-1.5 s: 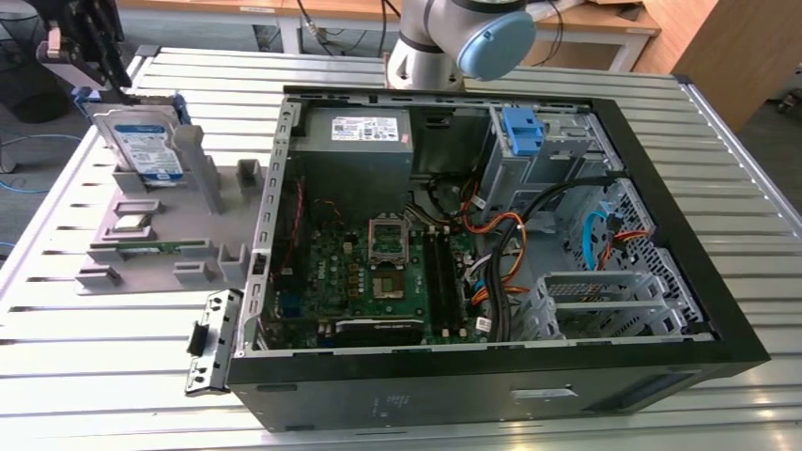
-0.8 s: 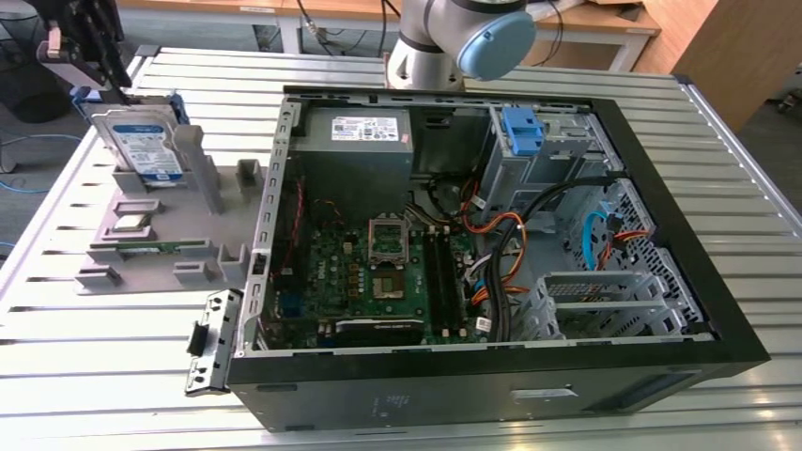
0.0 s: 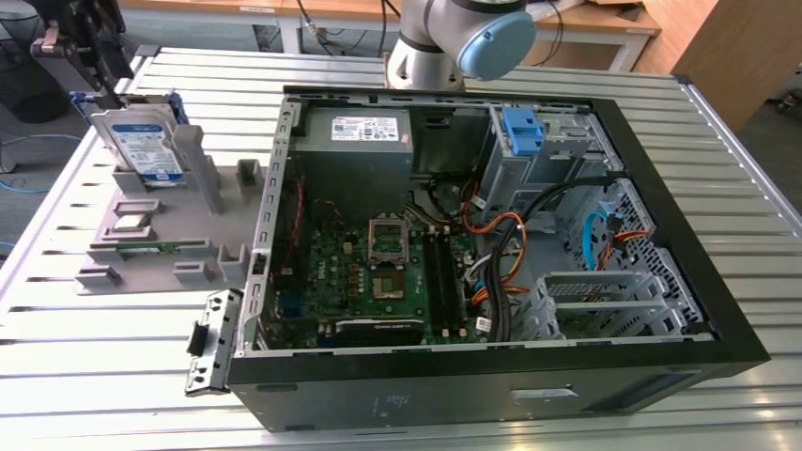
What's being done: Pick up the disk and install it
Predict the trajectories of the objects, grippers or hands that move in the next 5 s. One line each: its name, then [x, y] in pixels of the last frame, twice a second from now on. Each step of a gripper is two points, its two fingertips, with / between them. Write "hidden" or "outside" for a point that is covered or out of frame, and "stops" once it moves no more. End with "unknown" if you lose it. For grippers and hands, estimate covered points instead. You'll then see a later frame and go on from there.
gripper: [124, 87]/[114, 115] [127, 91]/[116, 121] [131, 97]/[121, 127] [134, 99]/[124, 128] [135, 100]/[126, 129] stops

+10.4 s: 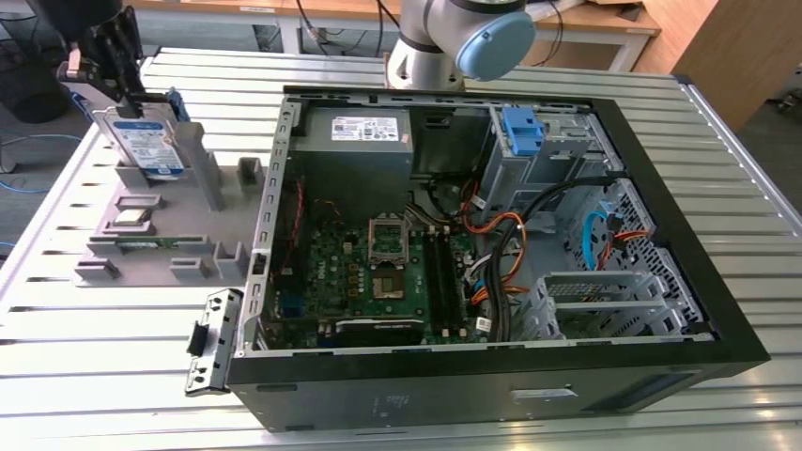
gripper: [139, 109]/[133, 124] [137, 114]/[130, 128] [138, 115]/[130, 129] [139, 118]/[132, 132] [139, 119]/[132, 133] [137, 114]/[129, 128] [137, 115]/[130, 129] [140, 120]/[133, 135] stops

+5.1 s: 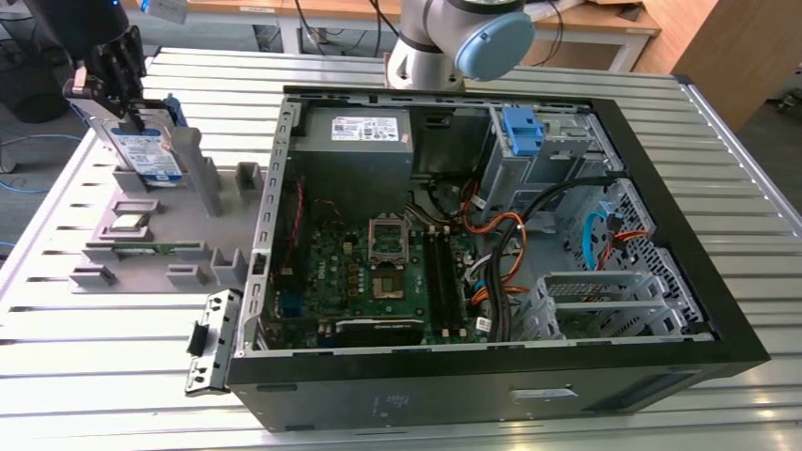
hard disk in blue caddy: [140, 142] [140, 142] [140, 141] [138, 139] [137, 137] [135, 134] [134, 131] [132, 129] stops
gripper: [143, 126]/[136, 140] [143, 126]/[136, 140] [143, 126]/[136, 140] [143, 126]/[136, 140] [139, 119]/[133, 133] [134, 109]/[127, 123] stops

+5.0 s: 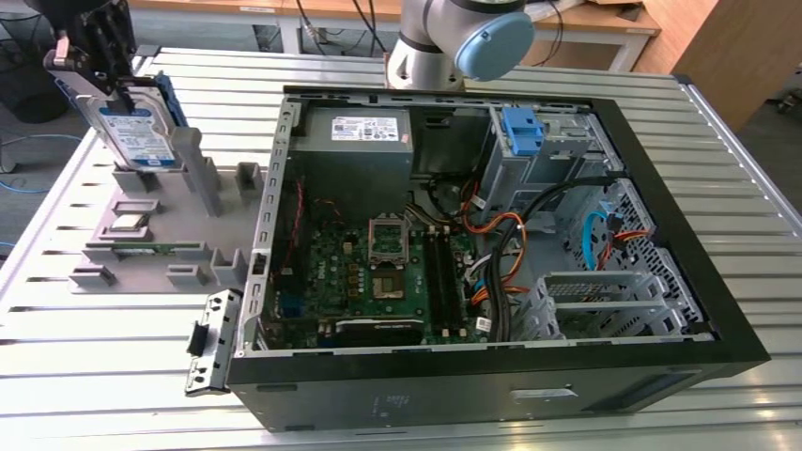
hard disk in blue caddy: [129, 124] [125, 116] [119, 106] [113, 95] [107, 83] [102, 71] [97, 59] [92, 47] [86, 36] [82, 27] [80, 21]
gripper: [132, 106]/[125, 120] [127, 96]/[119, 110] [120, 84]/[113, 98] [114, 71]/[105, 85] [106, 57]/[97, 70] [98, 41]/[88, 54] [90, 26]/[80, 39] [83, 13]/[72, 26] outside/[65, 13] outside/[58, 1] outside

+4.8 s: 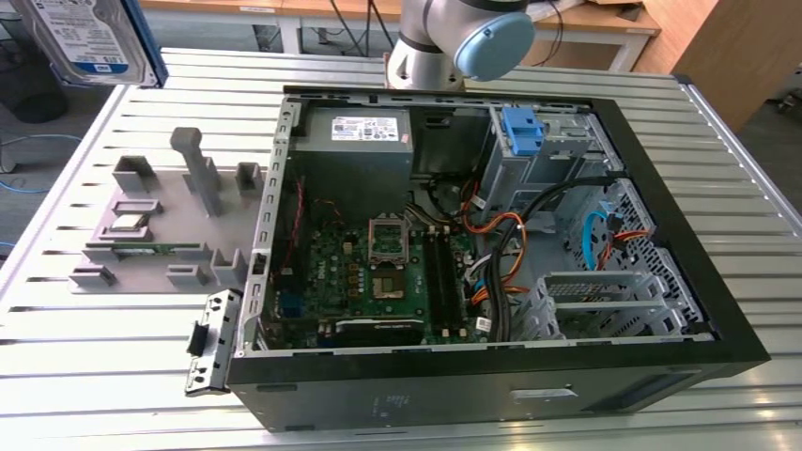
hard disk in blue caddy: [80, 21] [79, 20] [80, 19] [81, 16] [82, 13] [84, 10] [86, 7] stops

